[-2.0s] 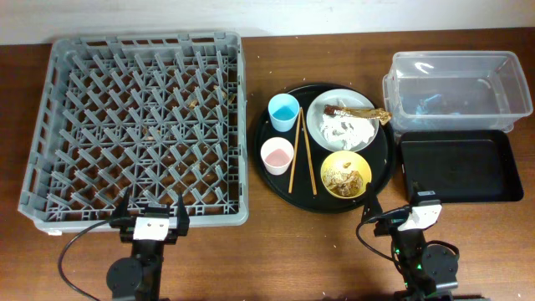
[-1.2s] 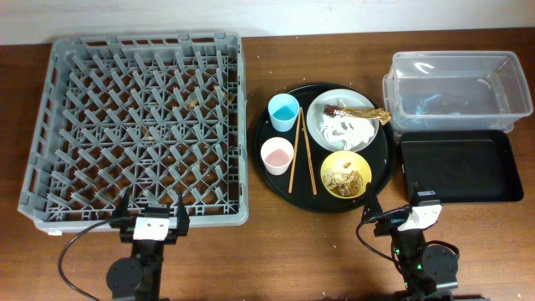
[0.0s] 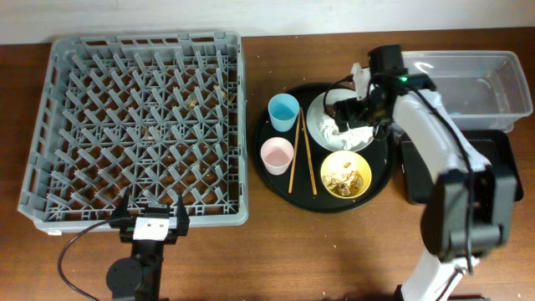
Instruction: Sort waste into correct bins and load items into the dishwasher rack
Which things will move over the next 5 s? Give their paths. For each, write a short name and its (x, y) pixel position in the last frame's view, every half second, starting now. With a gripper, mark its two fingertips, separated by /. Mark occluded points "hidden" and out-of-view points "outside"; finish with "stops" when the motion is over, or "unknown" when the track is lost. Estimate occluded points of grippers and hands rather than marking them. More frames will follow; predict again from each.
crumpled white napkin: (346, 130) (352, 97) (376, 88) (411, 95) (438, 100) (430, 98) (426, 100) stops
gold and brown wrapper: (358, 113) (351, 111) (348, 112) (346, 115) (352, 113) (390, 88) (436, 100) stops
yellow bowl: (346, 174) (346, 174) (346, 174) (346, 174) (346, 174) (346, 174) (346, 174) (346, 174) (346, 174) (364, 156) (428, 140)
food scraps: (344, 181) (344, 181) (344, 181) (344, 181) (344, 181) (344, 181) (344, 181) (344, 181) (344, 181) (365, 161) (436, 149)
robot's right gripper: (336, 121)/(369, 115) (355, 137)/(355, 137) (439, 61)/(439, 61) (363, 65)/(387, 70) (329, 124)/(350, 109) (347, 101)/(347, 101) (416, 58)/(441, 75) (326, 116)/(358, 119) (319, 178)/(335, 178) (328, 169)/(328, 169) (411, 131)/(411, 131)

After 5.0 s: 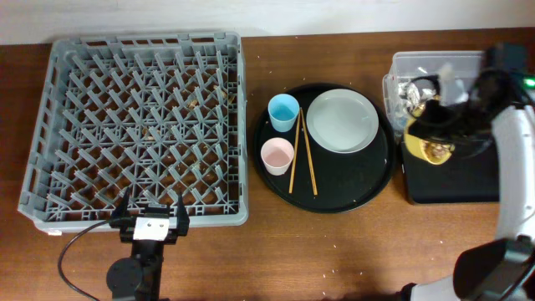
yellow bowl: (428, 140) (444, 140) (456, 140) (436, 144) (368, 148) (353, 171) stops
food scraps: (436, 149) (446, 171) (440, 173) stops
pink cup: (277, 156) (277, 156) (277, 156) (277, 156) (277, 156) (277, 155) (280, 154) (283, 154) (281, 145) (274, 125) (250, 118)
robot's left gripper: (128, 189)/(176, 191) (128, 189)/(176, 191) (128, 189)/(176, 191) (128, 189)/(176, 191) (128, 189)/(176, 191) (128, 189)/(176, 191) (128, 189)/(176, 191) (137, 185)/(185, 191) (155, 152)/(201, 167) (220, 118)/(227, 112) (224, 124)/(226, 113)
robot's right gripper: (411, 131)/(411, 131) (446, 130)/(446, 130) (472, 126)/(472, 126) (463, 136)/(463, 136) (338, 150)/(338, 150) (324, 173)/(340, 172) (284, 143)/(300, 144) (292, 155)/(293, 155) (328, 128)/(329, 129) (312, 125)/(312, 125) (266, 112)/(266, 112)

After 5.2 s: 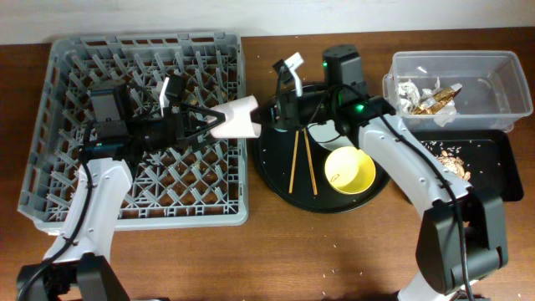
pink cup: (236, 118) (225, 134) (215, 151) (216, 162) (222, 169) stops
blue cup: (283, 112) (283, 112) (283, 112) (283, 112) (283, 112) (303, 103) (279, 102) (246, 107) (223, 99) hidden hidden
robot's left gripper: (226, 126)/(225, 116) (234, 129)/(232, 123) (194, 127)/(208, 117) (201, 168)/(229, 167) (173, 111)/(217, 105) (179, 112)/(215, 106) (246, 117)/(250, 109) (246, 115)/(243, 110) (231, 111)/(233, 106) (204, 116)/(225, 117) (196, 110)/(233, 112)
robot's right gripper: (250, 118)/(250, 118) (236, 120)/(242, 120) (333, 124)/(371, 128) (348, 125)/(386, 127) (287, 111)/(310, 116) (312, 113)/(312, 113) (286, 106)/(286, 106) (244, 112)/(244, 112) (269, 103)/(289, 110) (339, 124)/(368, 131) (340, 126)/(368, 132)

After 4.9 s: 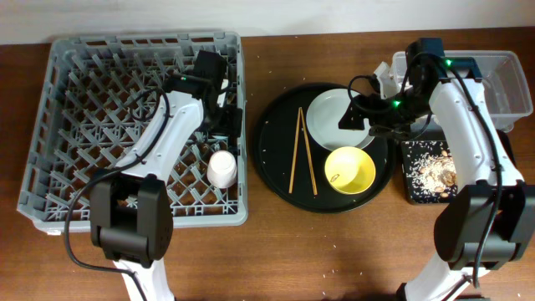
yellow bowl: (349, 170) (349, 170) (349, 170) (349, 170) (339, 166) (284, 117) (197, 33) (202, 48) (205, 60) (211, 74) (214, 80)
light grey plate: (342, 120) (342, 120) (342, 120) (342, 120) (347, 124) (352, 127) stops
wooden chopstick: (295, 150) (295, 150) (295, 150) (295, 150) hidden hidden (296, 139) (296, 139) (296, 139) (296, 139) hidden
robot's left gripper: (200, 122)/(235, 124) (199, 90)/(239, 93) (284, 114)/(314, 118) (315, 154)/(331, 157) (328, 165)/(329, 165) (259, 72)/(259, 72) (186, 33)/(186, 33) (186, 48)/(186, 48) (212, 57)/(228, 63) (240, 48)/(277, 58) (310, 125)/(336, 129)
robot's right gripper: (340, 126)/(369, 132) (360, 111)/(394, 115) (411, 120)/(458, 135) (431, 128)/(478, 147) stops

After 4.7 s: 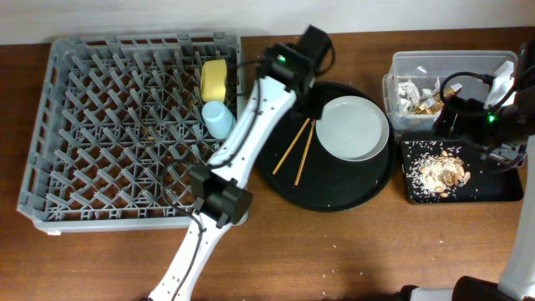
light grey plate: (352, 128) (352, 128) (359, 146) (298, 74) hidden hidden hidden (177, 65) stops
wooden chopstick: (308, 144) (308, 144) (309, 142) (309, 142) (309, 142) (309, 142) (309, 142) (309, 142) (309, 142) (309, 141) (322, 165)
robot's left gripper: (291, 102)/(319, 107) (316, 137)/(337, 140) (330, 137)/(330, 137) (263, 61)/(263, 61) (129, 27)/(129, 27) (156, 53)/(167, 53) (158, 33)/(203, 33) (270, 102)/(297, 117) (282, 123)/(304, 141) (281, 129)/(301, 148) (286, 150)/(291, 154)

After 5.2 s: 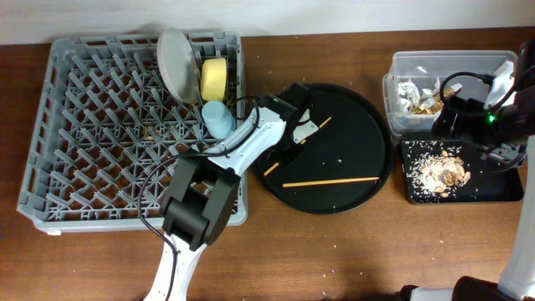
wooden chopstick: (298, 146) (233, 114) (198, 118) (190, 154) hidden (196, 151) stops
wooden chopstick: (330, 181) (330, 181) (330, 181) (330, 181) (330, 181) (330, 182) (324, 172) (280, 118) (201, 137) (188, 156) (191, 160)
robot's left gripper: (288, 153)/(288, 153) (259, 91)/(259, 91) (189, 145)/(189, 145) (171, 144)/(196, 145) (300, 144)/(311, 166) (329, 174)/(333, 195) (331, 181)/(331, 181) (269, 104)/(269, 104) (183, 126)/(183, 126) (170, 149)/(191, 148) (107, 108)/(165, 100)

